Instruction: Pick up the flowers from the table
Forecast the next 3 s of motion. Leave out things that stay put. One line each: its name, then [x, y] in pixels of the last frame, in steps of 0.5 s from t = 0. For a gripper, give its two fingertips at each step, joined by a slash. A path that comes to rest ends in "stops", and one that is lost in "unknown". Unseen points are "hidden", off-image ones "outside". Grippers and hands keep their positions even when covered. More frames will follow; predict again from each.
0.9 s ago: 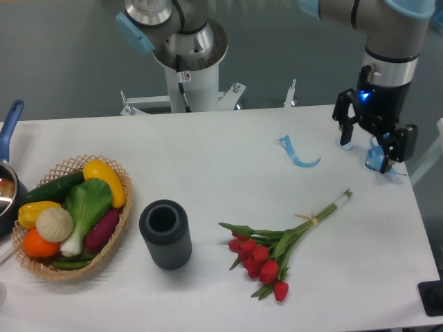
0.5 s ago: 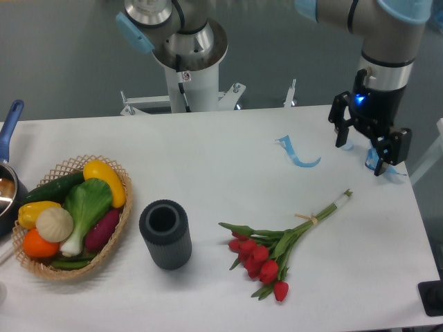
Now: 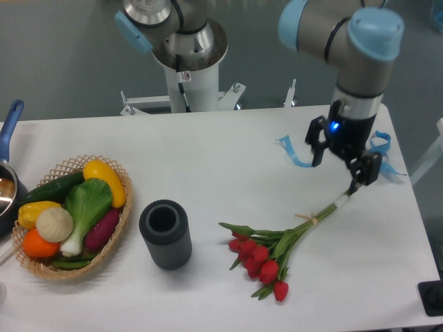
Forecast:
bunch of red tulips: [280, 246] [280, 246] [280, 246] [281, 247] [286, 255] [292, 259] [302, 250]
gripper: [352, 188]/[317, 164] [317, 227]/[288, 201] [310, 245]/[281, 221] [309, 250]/[280, 226] [297, 243]/[292, 239] [306, 243]/[305, 242] [316, 238]/[314, 238]

